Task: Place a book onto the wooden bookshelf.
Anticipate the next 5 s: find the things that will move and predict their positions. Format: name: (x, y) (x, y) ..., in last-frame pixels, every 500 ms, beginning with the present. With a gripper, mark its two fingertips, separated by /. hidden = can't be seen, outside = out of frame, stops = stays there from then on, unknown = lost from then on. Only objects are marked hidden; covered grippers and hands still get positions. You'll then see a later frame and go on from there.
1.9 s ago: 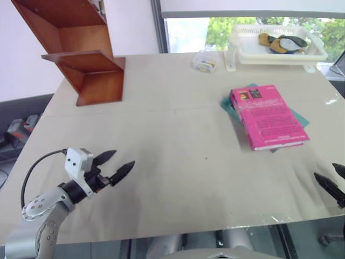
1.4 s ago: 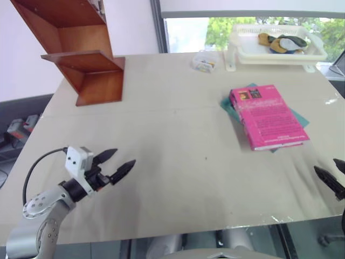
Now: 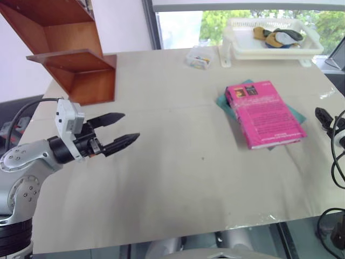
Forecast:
pink book: (264, 114) (256, 114) (242, 118) (209, 124) (200, 126) (198, 126) (194, 128) (187, 132) stops
teal book: (260, 113) (255, 114) (242, 117) (212, 122) (204, 124) stops
left gripper: (126, 114)/(140, 134) (125, 115)/(140, 134) (125, 114)/(140, 132) (126, 118)/(141, 137) (119, 123)/(132, 143) (112, 123)/(123, 145) (106, 126)/(117, 149) (104, 130)/(116, 153) (112, 129)/(124, 151) (128, 134)/(139, 150) (148, 142)/(156, 147)
right gripper: (316, 108)/(320, 112) (295, 113)/(298, 117) (270, 120)/(280, 122) (240, 126)/(253, 125) (236, 130)/(247, 127) (228, 109)/(239, 107) (207, 107)/(217, 101) (192, 115)/(203, 106) (198, 112)/(208, 103) (212, 112)/(222, 99) (232, 121)/(243, 102)

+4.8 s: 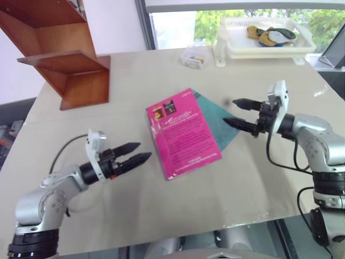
pink book: (183, 134) (189, 133) (194, 133) (196, 133) (196, 124) (191, 76) (182, 23) (127, 23) (81, 25) (72, 31) (72, 35)
teal book: (200, 124) (205, 124) (210, 125) (210, 125) (210, 125) (210, 124) (209, 123) (208, 123) (206, 122) (202, 122) (202, 122)
left gripper: (141, 144)/(152, 153) (158, 142)/(162, 140) (170, 145)/(174, 137) (175, 147)/(179, 138) (177, 141)/(181, 134) (176, 100)/(179, 95) (149, 31)/(152, 39) (107, 23)/(108, 35) (72, 18)/(72, 33) (66, 24)/(67, 39) (61, 27)/(61, 45)
right gripper: (223, 119)/(232, 101) (244, 129)/(255, 107) (252, 150)/(260, 126) (263, 166)/(268, 139) (276, 162)/(281, 135) (285, 146)/(289, 121) (298, 119)/(300, 98) (296, 109)/(298, 87) (299, 96)/(299, 74) (318, 77)/(312, 51) (326, 71)/(317, 45)

